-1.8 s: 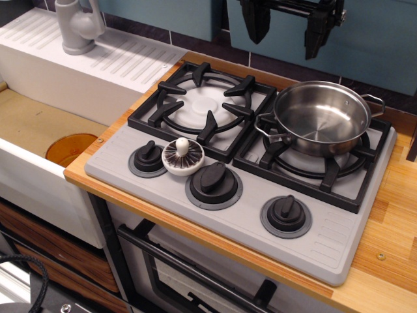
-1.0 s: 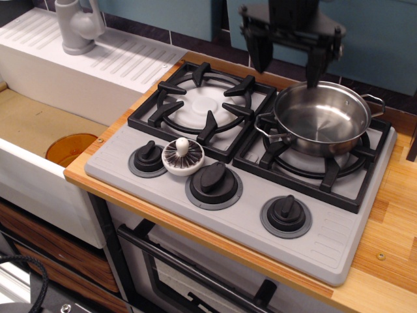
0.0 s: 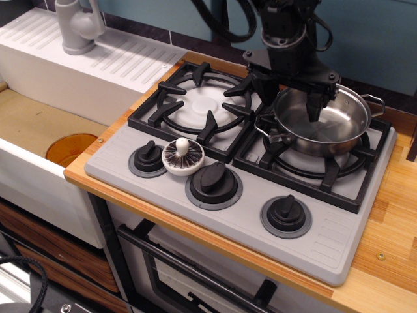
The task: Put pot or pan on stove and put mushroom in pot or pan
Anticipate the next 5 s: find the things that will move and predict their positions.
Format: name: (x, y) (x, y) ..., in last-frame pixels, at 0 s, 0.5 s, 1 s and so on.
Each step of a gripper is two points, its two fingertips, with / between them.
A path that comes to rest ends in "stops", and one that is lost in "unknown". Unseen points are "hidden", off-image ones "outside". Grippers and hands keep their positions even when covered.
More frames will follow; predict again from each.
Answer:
steel pot: (321, 119) (321, 119) (327, 124) (330, 130) (299, 102) (261, 66) (235, 59) (214, 65) (210, 72) (210, 77) (209, 83)
black robot gripper: (268, 106)/(313, 122) (268, 116)/(311, 133) (281, 125)/(299, 132) (284, 126)/(292, 129) (256, 97)/(264, 100) (222, 61)/(229, 64) (198, 58)/(205, 60) (180, 66)/(187, 68) (171, 68)/(184, 73) (164, 69)/(184, 76) (157, 70)/(184, 80)

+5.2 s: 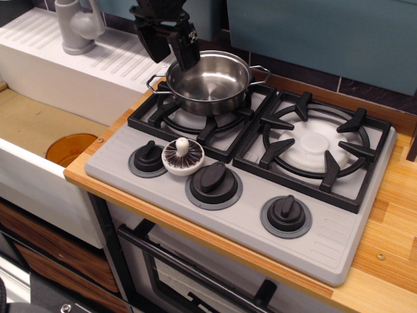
black robot gripper: (157, 63)/(184, 72) (152, 20)/(179, 26) (166, 0)/(194, 7) (125, 32)/(156, 50) (85, 64)/(118, 93) (99, 92)/(138, 124) (125, 117)/(162, 146) (136, 126)/(172, 155) (145, 135)/(182, 162) (153, 141)/(190, 167) (160, 145)/(196, 170)

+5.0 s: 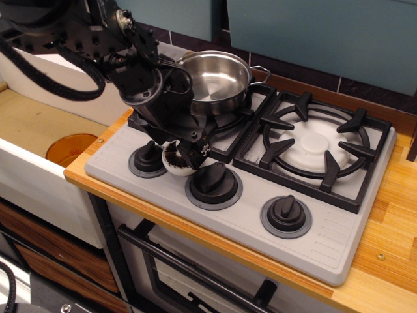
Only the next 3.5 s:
white toy mushroom: (183, 157) (183, 157) (183, 158) (183, 158) (181, 128) (190, 85) (208, 61) (214, 55)
black robot gripper: (160, 145)/(196, 170) (161, 147)/(197, 172) (162, 150)/(199, 174) (165, 153)/(200, 175) (166, 124)/(198, 142) (175, 84)/(206, 97) (194, 63)/(223, 73) (202, 57)/(230, 65)

